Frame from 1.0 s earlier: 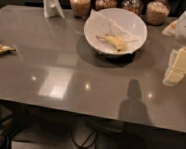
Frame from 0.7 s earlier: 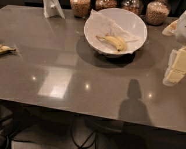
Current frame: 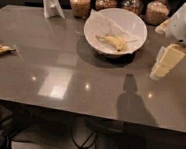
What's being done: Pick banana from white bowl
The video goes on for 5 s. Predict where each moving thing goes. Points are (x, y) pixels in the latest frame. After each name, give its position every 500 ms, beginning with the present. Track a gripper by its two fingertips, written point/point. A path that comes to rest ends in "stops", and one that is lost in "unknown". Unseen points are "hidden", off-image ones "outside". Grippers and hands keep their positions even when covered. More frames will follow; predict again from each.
robot gripper with beige fingers: (157, 78)/(152, 76) (137, 64)/(133, 63) (119, 50)/(116, 49) (116, 50)/(114, 48) (111, 47)/(110, 43) (108, 43)/(109, 37) (108, 43)/(114, 33) (110, 46)/(117, 37) (114, 48)/(119, 41) (115, 47)/(119, 42) (116, 46)/(119, 40)

